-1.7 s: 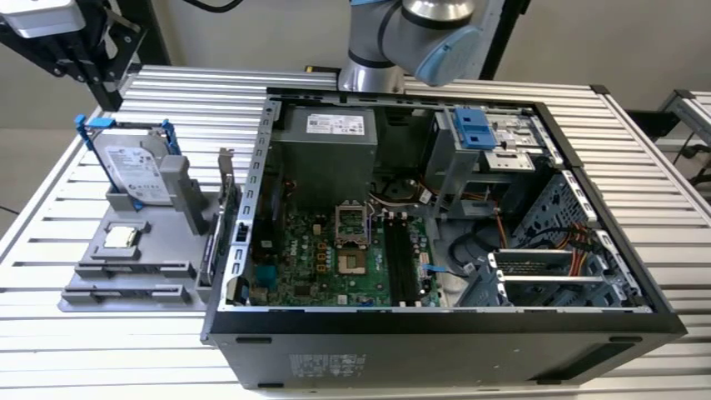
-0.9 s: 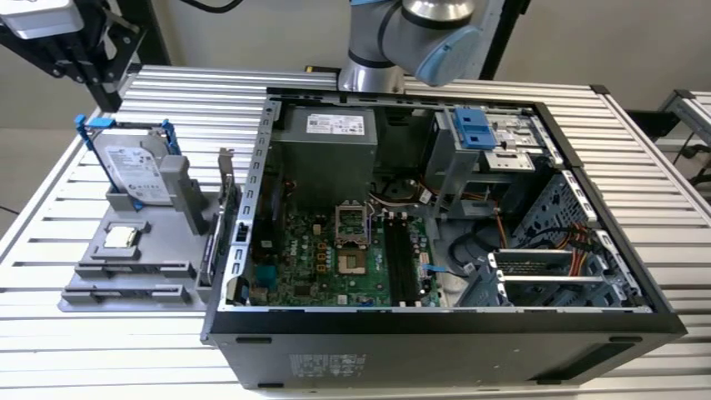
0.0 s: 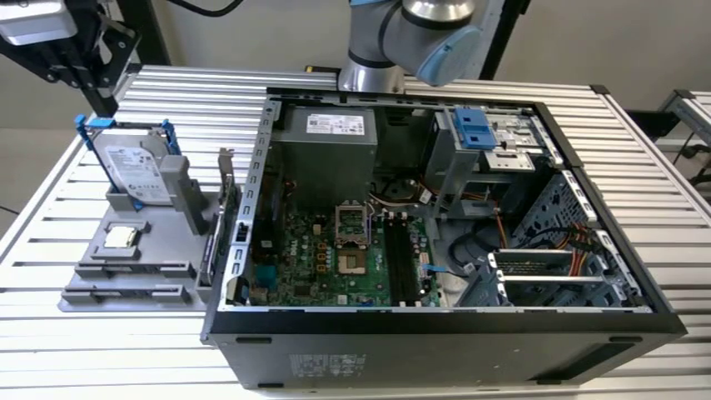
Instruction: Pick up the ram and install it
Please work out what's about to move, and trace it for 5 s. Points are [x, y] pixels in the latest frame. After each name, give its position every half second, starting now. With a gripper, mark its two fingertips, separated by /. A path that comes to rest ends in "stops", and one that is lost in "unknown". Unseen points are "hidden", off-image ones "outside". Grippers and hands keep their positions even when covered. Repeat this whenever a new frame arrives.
gripper: [110, 111]/[110, 111] [107, 113]/[107, 113] [105, 116]/[105, 116] [103, 118]/[103, 118] [101, 121]/[101, 121] [99, 123]/[99, 123] [97, 125]/[97, 125] [95, 127]/[95, 127] [93, 129]/[93, 129] stops

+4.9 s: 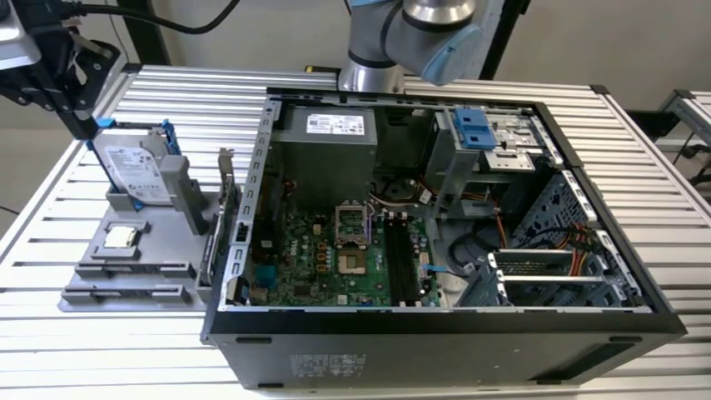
gripper: [89, 133]/[89, 133] [87, 135]/[87, 135] [85, 138]/[85, 138] [82, 140]/[82, 140] [80, 143]/[80, 143] [77, 145]/[77, 145] [75, 147]/[75, 147] [73, 149]/[73, 149] [71, 151]/[71, 151] [69, 153]/[69, 153] [67, 155]/[67, 155]

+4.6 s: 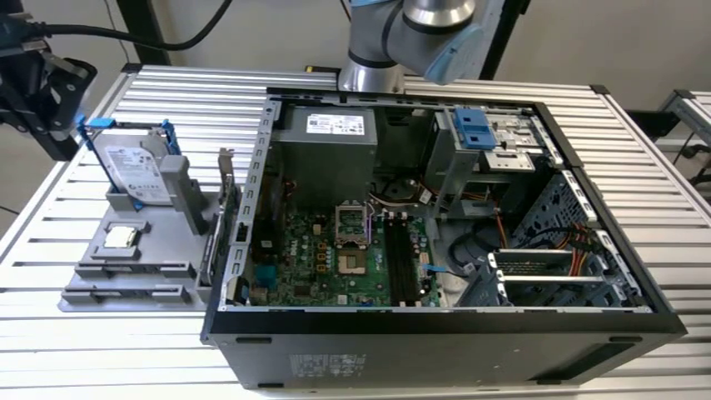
gripper: [69, 153]/[69, 153] [66, 156]/[66, 156] [64, 159]/[64, 159] [61, 162]/[61, 162] [60, 163]/[60, 163] [60, 163]/[60, 163] [58, 165]/[58, 165] stops

